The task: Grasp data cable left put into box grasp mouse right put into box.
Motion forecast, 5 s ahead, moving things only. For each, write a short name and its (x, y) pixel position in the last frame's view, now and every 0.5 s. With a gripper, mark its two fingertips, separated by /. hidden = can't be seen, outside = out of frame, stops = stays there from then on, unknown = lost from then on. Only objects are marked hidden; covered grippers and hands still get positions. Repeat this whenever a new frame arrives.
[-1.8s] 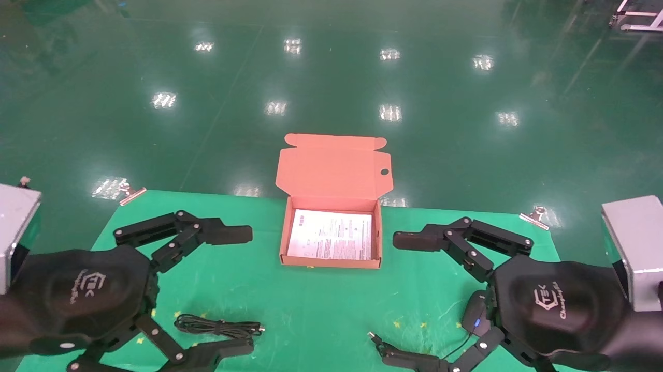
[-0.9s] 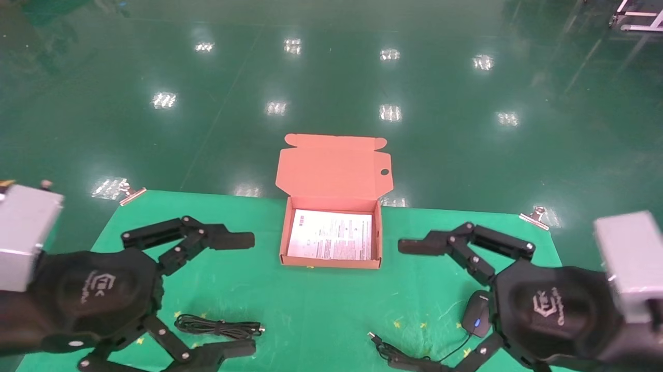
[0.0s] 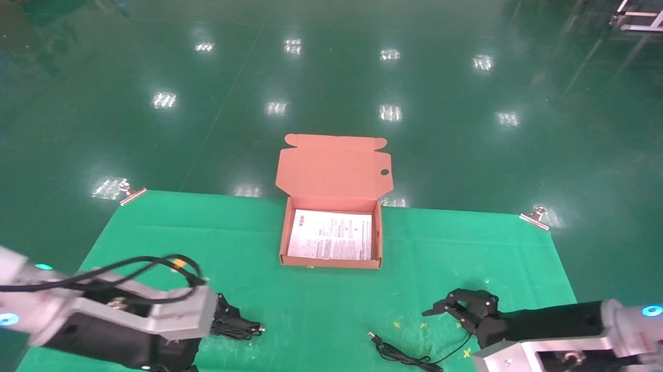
black bundled data cable: (219, 327) (219, 327) (219, 327) (219, 327) (219, 327) (219, 327) (219, 327) (221, 326) (218, 311) (227, 234) (236, 156)
black wired mouse: (479, 312) (479, 312) (479, 312) (479, 312) (479, 312) (479, 312) (479, 312) (479, 312) (482, 308) (428, 247) (374, 186)
robot's left gripper: outside/(244, 337) outside/(220, 329) (209, 361)/(219, 316) (210, 356)/(217, 314) (207, 352)/(211, 312) (209, 349)/(211, 313) (211, 345)/(212, 320) (212, 337)/(213, 329) (213, 317)/(214, 312) (206, 222)/(206, 217) (223, 132)/(223, 127)
robot's right gripper: outside/(432, 326) outside/(442, 330) outside/(431, 334) outside/(418, 337) outside/(417, 337) outside/(416, 338) outside/(416, 344) (418, 365)/(416, 353) (421, 338)/(421, 334) (420, 199)/(421, 195) (354, 76)/(355, 72)

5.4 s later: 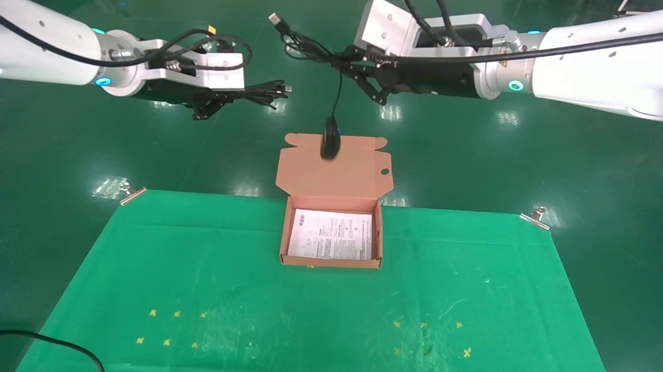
black bundled data cable: (243, 94) (223, 121) (206, 136) (196, 142) (197, 142) (197, 142) (197, 142) (250, 158) (293, 187) (327, 214) (340, 229)
black wired mouse: (330, 137) (336, 174) (329, 205) (316, 229) (314, 241) (314, 241) (315, 242) stops
robot's left gripper: (227, 103)/(227, 98) (211, 125)/(211, 120) (184, 146)/(184, 142) (178, 150)/(178, 145) (178, 150)/(178, 145) (178, 150)/(178, 145) (181, 151)/(181, 147) (234, 165)/(234, 161) (293, 182)/(294, 178) (318, 214)/(319, 210) (328, 229)/(329, 225)
robot's right gripper: (336, 66)/(337, 62) (333, 101)/(334, 97) (328, 150)/(328, 147) (311, 180)/(311, 176) (338, 217)/(339, 214) (332, 222)/(332, 219) (330, 224)/(330, 220) (366, 217)/(367, 204) (440, 195)/(447, 165) (478, 191)/(493, 148) (485, 192)/(500, 147)

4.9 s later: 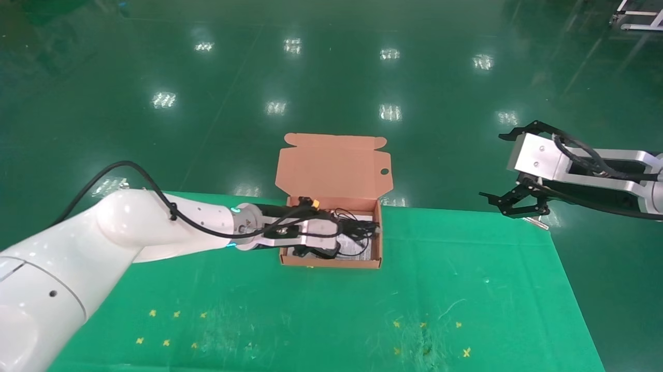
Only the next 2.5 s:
black bundled data cable: (340, 228) (340, 235) (339, 254) stops
robot's left gripper: (328, 228)/(329, 224) (328, 230)/(329, 224) (317, 199)/(318, 180) (309, 180)/(306, 145) (314, 207)/(301, 163) unknown
robot's right gripper: (485, 192)/(500, 147) (485, 192)/(500, 146) (491, 172)/(508, 124) (483, 172)/(500, 123) (438, 220)/(453, 173) unknown

